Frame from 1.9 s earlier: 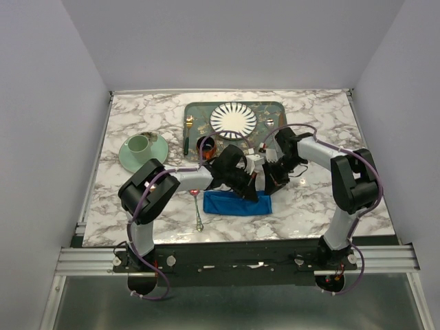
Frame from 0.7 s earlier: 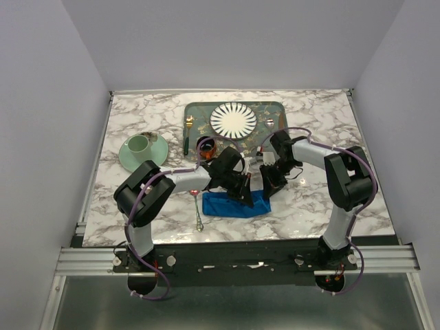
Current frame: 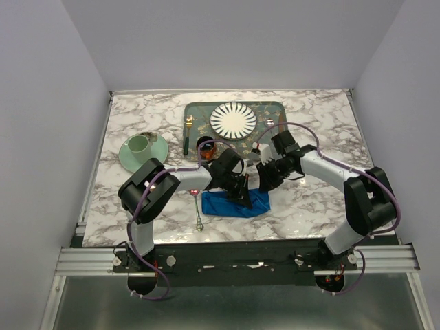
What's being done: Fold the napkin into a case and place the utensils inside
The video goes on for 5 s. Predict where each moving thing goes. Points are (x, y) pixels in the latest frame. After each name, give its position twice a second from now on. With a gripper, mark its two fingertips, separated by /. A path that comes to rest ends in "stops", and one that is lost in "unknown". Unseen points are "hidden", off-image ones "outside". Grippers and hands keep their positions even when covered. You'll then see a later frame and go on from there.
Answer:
blue cloth napkin: (236, 204) (235, 204) (235, 203) (235, 200) (235, 199) (234, 199) (236, 195) (238, 194) stops
robot's left gripper: (252, 207)/(252, 207) (250, 207)/(250, 207) (249, 205)/(249, 205) (252, 200)/(252, 200) (251, 199)/(251, 199) (249, 200)/(249, 200) (254, 191)/(254, 191) (244, 186)/(252, 183) (237, 179)/(237, 179) (243, 196)/(243, 200) (249, 198)/(249, 201)
robot's right gripper: (260, 191)/(261, 190) (256, 197)/(259, 194) (258, 193)/(258, 193) (258, 191)/(258, 191) (258, 191)/(258, 191) (258, 190)/(258, 190) (258, 192)/(258, 192) (262, 192)/(262, 192) (263, 189)/(263, 189) (255, 179)/(260, 176) (251, 179)/(254, 177)

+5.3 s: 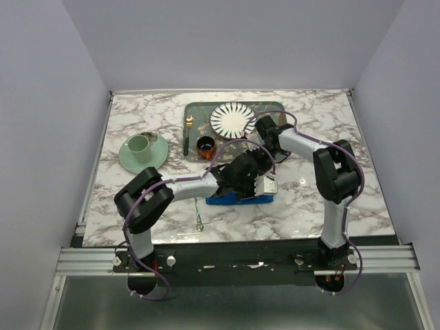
blue cloth napkin: (240, 194) (240, 194) (241, 194) (241, 194) (241, 194) (241, 195) (241, 194) (242, 189) (242, 190) (243, 191) (246, 186)
robot's left gripper: (254, 194)/(254, 197) (255, 193)/(255, 194) (252, 179)/(251, 187) (227, 181)/(228, 190) (229, 204)/(228, 209) (233, 206)/(232, 210) (233, 209)/(232, 213) (234, 196)/(233, 199) (234, 196)/(232, 202) (230, 185)/(228, 196) (219, 181)/(219, 191)
robot's right gripper: (251, 180)/(253, 179) (252, 182)/(253, 181) (255, 181)/(258, 179) (247, 167)/(251, 164) (239, 175)/(240, 174) (242, 177)/(242, 177) (242, 178)/(242, 178) (242, 180)/(242, 180) (243, 181)/(243, 181) (250, 180)/(256, 175) (248, 188)/(254, 183)

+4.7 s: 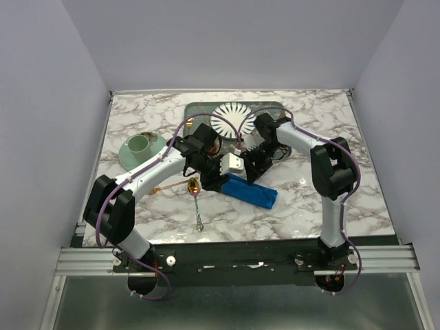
blue cloth napkin: (244, 190) (247, 183) (250, 175) (253, 167) (247, 180) (240, 194) (238, 198) (237, 199) (237, 200) (239, 200) (241, 197)
robot's left gripper: (222, 181)/(222, 192) (217, 181)/(218, 191) (212, 176)/(214, 186) (195, 154)/(207, 168) (184, 147)/(198, 159) (182, 154)/(196, 166) (186, 176)/(191, 183) (204, 194)/(205, 197) (208, 195)/(209, 198) (206, 201)/(207, 204) (210, 182)/(212, 196)
robot's right gripper: (248, 184)/(255, 179) (249, 191)/(253, 188) (252, 186)/(252, 186) (259, 171)/(259, 171) (258, 178)/(258, 178) (248, 202)/(250, 192) (255, 195)/(257, 188) (268, 213)/(269, 208) (267, 209)/(269, 200) (269, 203)/(273, 196) (275, 197)/(280, 190)

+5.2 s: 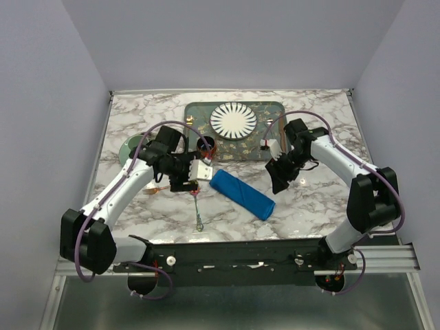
iridescent gold spoon: (197, 204) (196, 204) (194, 205) (202, 195) (215, 175) hidden hidden hidden (234, 192) (237, 195) (238, 197)
robot's left gripper: (194, 169)/(191, 189) (201, 194)/(191, 205) (196, 204)/(192, 207) (200, 196)/(200, 196) (213, 177)/(213, 177) (214, 173)/(214, 173) (215, 178)/(215, 178) (222, 182)/(222, 182) (228, 188)/(228, 188) (234, 191)/(234, 191) (236, 194)/(236, 194)
robot's right gripper: (274, 192)/(280, 184) (272, 191)/(279, 183) (272, 191)/(279, 185) (270, 190)/(278, 184) (254, 177)/(260, 174) (263, 179)/(273, 178) (268, 179)/(280, 178) stops

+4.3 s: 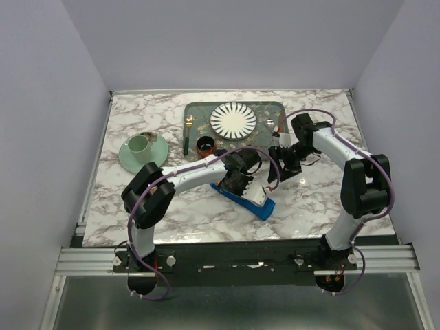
copper fork: hidden hidden hidden hidden hidden hidden hidden (168, 183) (180, 174) (204, 167) (214, 172)
robot's left gripper: (232, 190)/(232, 190) (235, 192)/(235, 192) (235, 196)/(235, 196) (238, 199)/(238, 199) (240, 198)/(238, 201) (208, 168)/(207, 176) (163, 176)/(165, 182) (165, 183)/(166, 187) (169, 175)/(169, 175) (200, 161)/(200, 161) (207, 170)/(207, 170)

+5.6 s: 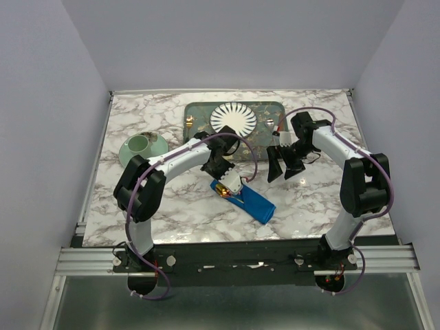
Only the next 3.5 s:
copper fork: (222, 176) hidden hidden hidden hidden (243, 194) stops
robot's left gripper: (215, 172)/(215, 172) (223, 178)/(223, 178) (230, 183)/(230, 183) (237, 189)/(237, 189) (239, 190)/(239, 190) (243, 189)/(241, 192) (243, 155)/(236, 172) (179, 91)/(198, 106)
robot's right gripper: (269, 180)/(284, 178) (269, 180)/(285, 178) (270, 180)/(285, 178) (270, 181)/(285, 179) (270, 181)/(285, 179) (270, 181)/(285, 179) (272, 161)/(287, 157) (304, 127)/(322, 124)

